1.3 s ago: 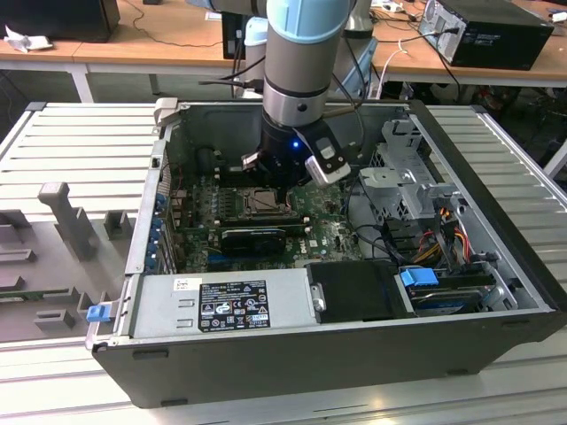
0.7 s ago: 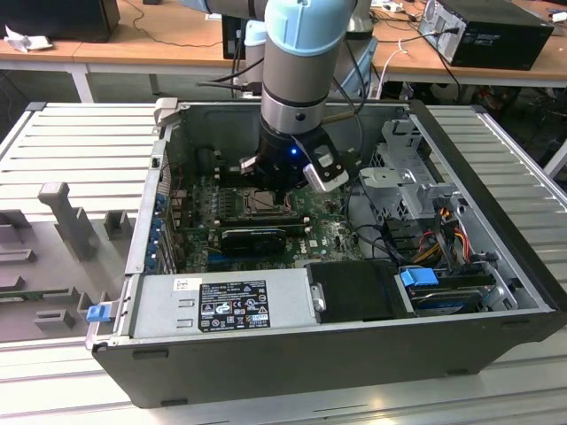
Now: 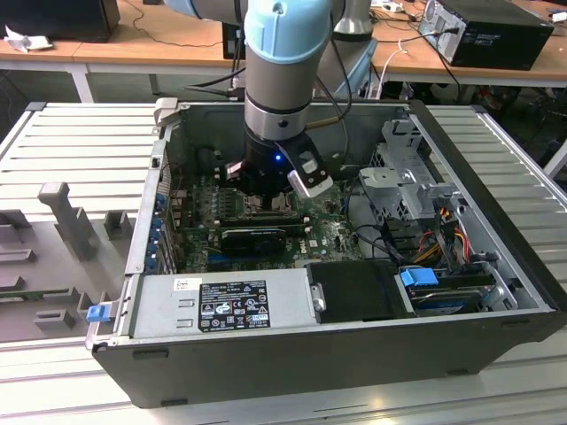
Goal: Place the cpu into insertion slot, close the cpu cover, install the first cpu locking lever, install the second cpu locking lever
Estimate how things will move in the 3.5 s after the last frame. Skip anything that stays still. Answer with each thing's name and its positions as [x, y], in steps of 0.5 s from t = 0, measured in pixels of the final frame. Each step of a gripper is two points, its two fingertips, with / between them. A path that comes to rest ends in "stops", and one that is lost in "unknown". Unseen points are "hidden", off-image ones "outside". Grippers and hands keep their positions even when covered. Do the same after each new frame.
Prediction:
gripper: [264, 208]/[263, 208] [260, 209]/[260, 209] [256, 209]/[256, 209] [252, 212]/[251, 212] [250, 215]/[249, 215] [246, 218]/[245, 218] stops

